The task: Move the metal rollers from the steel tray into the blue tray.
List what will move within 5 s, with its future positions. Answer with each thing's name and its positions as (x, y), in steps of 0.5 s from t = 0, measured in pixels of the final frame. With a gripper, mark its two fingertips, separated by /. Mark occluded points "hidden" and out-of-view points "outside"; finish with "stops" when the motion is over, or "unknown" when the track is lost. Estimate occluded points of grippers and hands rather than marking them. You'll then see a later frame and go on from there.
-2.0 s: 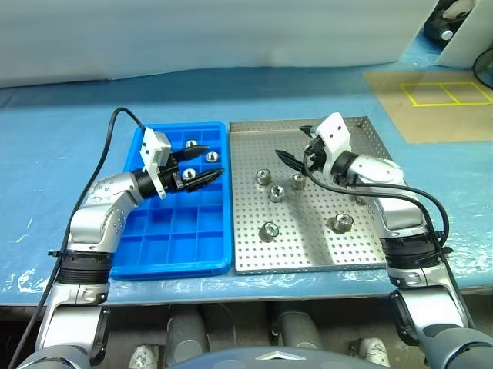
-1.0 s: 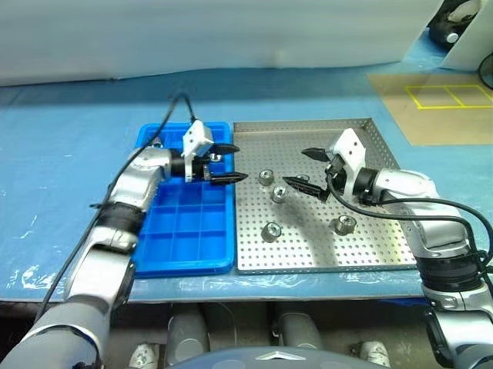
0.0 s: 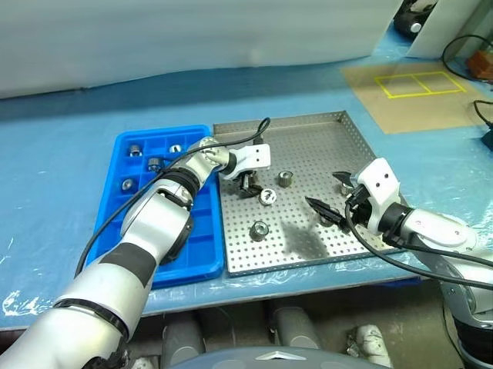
metal roller: (250, 178) (241, 178) (233, 178) (229, 172) (215, 153) (173, 185) (139, 210) (144, 219) (141, 218) (131, 224) (124, 229)
metal roller: (267, 197) (260, 196) (252, 195) (257, 193) (275, 196) (283, 199) (289, 201) (287, 199) (281, 198) (272, 196) (265, 194)
metal roller: (285, 179) (278, 177) (271, 176) (273, 176) (297, 181) hidden hidden hidden (303, 182) (293, 180) (286, 178)
metal roller: (259, 231) (254, 230) (249, 230) (250, 230) (268, 232) (274, 233) (278, 234) (277, 232) (272, 231) (265, 231) (260, 230)
metal roller: (327, 218) (321, 215) (315, 212) (317, 212) (340, 223) (348, 227) (354, 231) (353, 229) (346, 225) (336, 221) (328, 218)
metal roller: (347, 188) (340, 185) (334, 181) (335, 182) hidden hidden hidden hidden hidden hidden hidden
left gripper: (258, 164)/(263, 190) (249, 169)/(255, 188) (240, 174)/(246, 186) (237, 166)/(241, 181) (224, 143)/(225, 161) (184, 175)/(187, 192) (149, 199)/(156, 215) (152, 184)/(163, 210) (232, 137)/(239, 165) (255, 164)/(258, 191) (272, 185)/(273, 212)
right gripper: (332, 174)/(304, 197) (329, 170)/(302, 194) (324, 165)/(298, 191) (311, 167)/(289, 194) (289, 156)/(272, 185) (272, 157)/(258, 187) (258, 158)/(247, 188) (261, 158)/(250, 189) (284, 160)/(269, 188) (308, 166)/(287, 192) (328, 171)/(303, 196)

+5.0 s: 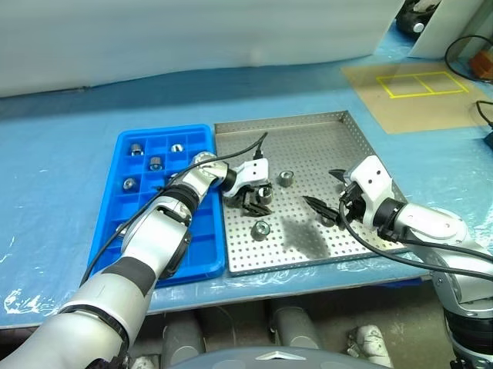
metal roller: (124, 229) hidden hidden hidden (147, 216) (151, 214) (152, 213) hidden (126, 227) (111, 242) (102, 251)
metal roller: (265, 194) (262, 185) (260, 176) (231, 164) (163, 174) (175, 187) (178, 192) (168, 193) (152, 200) (136, 210) (126, 218)
metal roller: (286, 178) (286, 178) (286, 178) (287, 179) hidden hidden hidden (303, 182) (289, 179) (272, 179) (263, 177)
metal roller: (260, 230) (260, 230) (260, 230) (265, 231) (278, 234) (280, 233) (279, 232) (274, 232) (262, 230) (250, 229) (243, 229)
metal roller: (328, 218) (329, 218) (329, 218) (336, 221) (353, 231) (354, 231) (353, 230) (348, 226) (331, 218) (315, 211) (308, 205)
metal roller: hidden hidden hidden hidden hidden hidden hidden hidden hidden (334, 181) (324, 175)
left gripper: (272, 185)/(273, 212) (270, 177)/(272, 200) (268, 169)/(270, 187) (241, 158)/(243, 175) (171, 165)/(179, 182) (180, 175)/(187, 192) (187, 160)/(198, 183) (235, 141)/(244, 164) (287, 164)/(291, 188) (287, 165)/(296, 184) (279, 166)/(287, 181)
right gripper: (328, 171)/(303, 196) (321, 168)/(297, 194) (314, 166)/(291, 191) (294, 161)/(274, 188) (255, 153)/(243, 183) (255, 157)/(244, 187) (265, 158)/(252, 187) (291, 159)/(273, 186) (320, 165)/(296, 193) (333, 173)/(306, 200) (335, 173)/(307, 200)

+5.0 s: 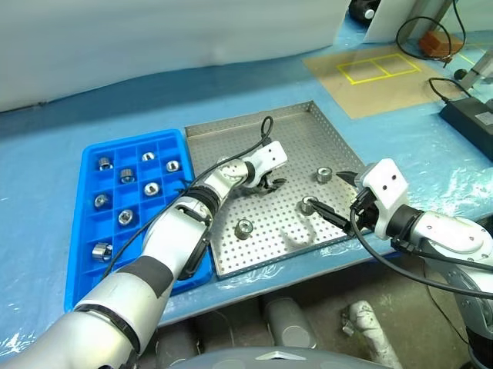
metal roller: (102, 251) (99, 254) (99, 254) (106, 246) (153, 213) hidden (153, 211) (153, 211) (153, 211) (144, 217) hidden
metal roller: (126, 218) (123, 220) (123, 220) hidden (180, 188) (181, 188) (179, 188) (179, 188) (179, 188) hidden hidden
metal roller: (263, 177) (260, 175) (260, 175) (245, 155) (178, 183) (158, 215) (158, 238) (165, 240) (172, 242) (165, 248) (154, 255)
metal roller: (243, 229) (242, 230) (242, 230) (249, 229) (283, 234) (284, 233) (282, 233) (282, 232) (281, 232) (274, 231) (263, 228)
metal roller: (308, 205) (307, 204) (307, 204) (314, 209) (357, 233) hidden (354, 233) (354, 232) (354, 232) (350, 226) (333, 218)
metal roller: (324, 175) (321, 175) (321, 175) hidden hidden hidden (387, 206) hidden hidden hidden hidden
left gripper: (279, 166)/(287, 181) (270, 167)/(278, 179) (269, 166)/(275, 180) (257, 145)/(263, 160) (188, 168)/(197, 184) (171, 199)/(179, 216) (174, 212)/(182, 233) (182, 187)/(194, 214) (190, 163)/(206, 195) (243, 165)/(250, 198) (263, 197)/(264, 230)
right gripper: (335, 173)/(307, 200) (333, 171)/(306, 198) (329, 168)/(303, 196) (296, 155)/(276, 183) (250, 151)/(240, 181) (237, 153)/(230, 186) (240, 155)/(232, 188) (245, 156)/(237, 188) (249, 156)/(241, 188) (291, 166)/(279, 198) (313, 197)/(299, 229)

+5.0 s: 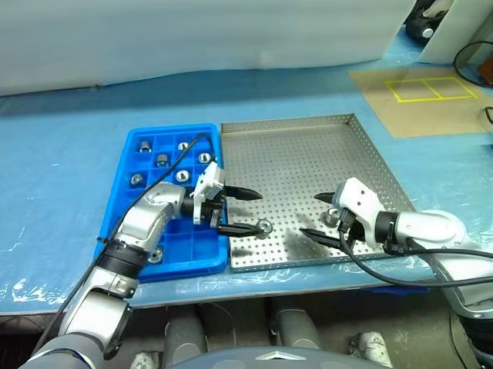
metal roller: hidden hidden (135, 224) hidden hidden (144, 216) (156, 209) (158, 208) (156, 210) hidden hidden
metal roller: hidden hidden hidden hidden hidden (170, 191) (183, 187) (185, 186) (184, 187) hidden hidden
metal roller: (154, 255) (154, 255) (157, 253) (160, 252) (159, 251) (165, 248) (175, 242) (176, 241) (170, 245) (159, 253) (150, 259)
metal roller: (263, 228) (263, 229) (266, 230) (269, 230) (267, 216) (223, 187) (206, 204) (207, 209) (201, 215) (189, 218) (179, 221)
metal roller: (333, 218) hidden hidden hidden hidden hidden (364, 234) hidden hidden hidden (333, 214)
metal roller: hidden (356, 191) (360, 193) (364, 195) (364, 194) (375, 200) (388, 208) (389, 208) hidden hidden (350, 188)
left gripper: (263, 197)/(264, 230) (251, 203)/(253, 238) (229, 190)/(234, 223) (226, 192)/(231, 227) (220, 189)/(224, 224) (170, 174)/(186, 204) (165, 182)/(185, 212) (185, 173)/(202, 204) (219, 170)/(229, 203) (244, 179)/(250, 212) (262, 186)/(264, 219)
right gripper: (313, 197)/(299, 229) (290, 197)/(279, 230) (269, 208)/(262, 242) (263, 219)/(260, 241) (261, 207)/(258, 224) (216, 179)/(214, 198) (199, 197)/(200, 216) (214, 174)/(212, 200) (261, 155)/(252, 180) (311, 179)/(295, 200) (349, 198)/(330, 214)

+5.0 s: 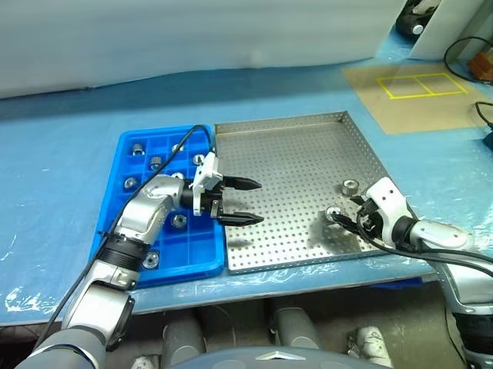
metal roller: hidden hidden hidden (153, 201) (172, 193) (184, 188) (183, 188) (180, 189) hidden hidden hidden
metal roller: (150, 259) (150, 259) (150, 259) (150, 260) (165, 250) (175, 244) (173, 244) (169, 246) (161, 251) (153, 257) (150, 259)
metal roller: (179, 221) (179, 221) (179, 221) (179, 222) (196, 216) (206, 212) (205, 212) (200, 213) (191, 216) (182, 219) (179, 220)
metal roller: (333, 214) (329, 210) (318, 197) (295, 170) (237, 173) (232, 186) (230, 190) (226, 192) hidden hidden hidden
metal roller: (350, 188) (349, 188) (349, 188) hidden (381, 204) (388, 208) (388, 208) hidden hidden (349, 187) (335, 182)
left gripper: (262, 186)/(264, 219) (257, 188)/(262, 220) (251, 182)/(256, 214) (237, 168)/(244, 200) (192, 179)/(206, 208) (173, 195)/(192, 226) (191, 186)/(206, 219) (223, 175)/(232, 208) (237, 180)/(244, 213) (251, 185)/(256, 218) (248, 183)/(252, 217)
right gripper: (349, 198)/(330, 214) (336, 198)/(324, 214) (315, 189)/(311, 201) (293, 162)/(287, 173) (236, 164)/(232, 178) (230, 176)/(227, 193) (238, 172)/(233, 196) (283, 159)/(272, 178) (311, 168)/(301, 184) (339, 176)/(330, 190) (335, 175)/(326, 188)

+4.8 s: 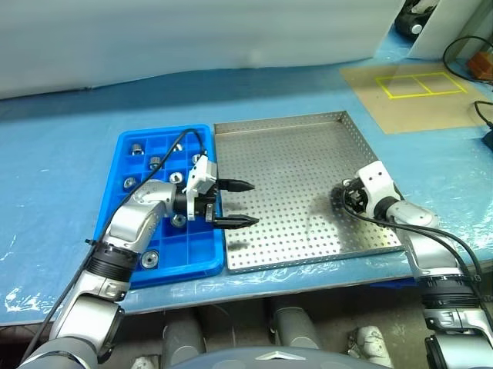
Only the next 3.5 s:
metal roller: hidden hidden (132, 225) (154, 211) (166, 205) (165, 206) (148, 216) (135, 224)
metal roller: hidden hidden hidden (182, 189) (195, 185) (193, 185) hidden hidden
metal roller: (149, 259) (151, 259) (156, 255) (173, 244) (183, 239) (182, 238) (167, 247) (157, 254)
metal roller: (178, 221) (180, 220) (185, 219) (204, 213) (216, 210) (214, 209) (198, 214) (186, 217)
metal roller: hidden hidden (210, 196) (230, 193) (241, 191) (240, 191) (223, 193) (211, 195)
metal roller: (349, 187) (314, 175) (277, 172) (237, 208) (233, 231) (230, 235) (215, 240) (205, 242)
left gripper: (255, 187)/(259, 221) (237, 178)/(242, 211) (212, 180)/(221, 211) (179, 220)/(195, 258) (179, 224)/(198, 264) (191, 203)/(206, 241) (221, 185)/(229, 219) (234, 179)/(238, 210)
right gripper: (350, 180)/(341, 192) (312, 168)/(303, 182) (272, 164)/(264, 181) (229, 198)/(233, 221) (226, 221)/(231, 246) (239, 194)/(244, 224) (286, 183)/(279, 210) (315, 173)/(299, 197)

